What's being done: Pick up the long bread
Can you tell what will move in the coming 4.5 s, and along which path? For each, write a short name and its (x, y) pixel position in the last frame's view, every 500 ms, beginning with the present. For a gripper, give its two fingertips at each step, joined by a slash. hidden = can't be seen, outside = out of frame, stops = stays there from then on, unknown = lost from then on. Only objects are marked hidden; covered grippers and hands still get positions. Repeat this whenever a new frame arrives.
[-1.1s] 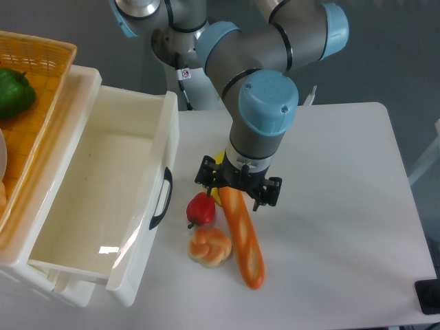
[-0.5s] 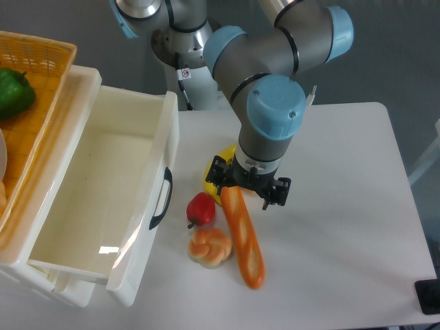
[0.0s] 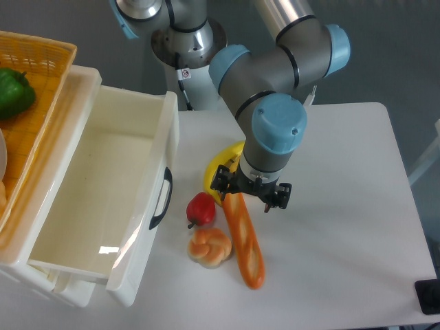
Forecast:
gripper: (265, 208)/(225, 197) (265, 220)/(226, 212) (266, 227)/(229, 220) (269, 230)/(233, 225) (267, 231)/(232, 227) (264, 232)/(229, 228) (250, 232)/(243, 231) (245, 234)/(245, 234) (251, 236)/(251, 236) (239, 231)/(239, 231)

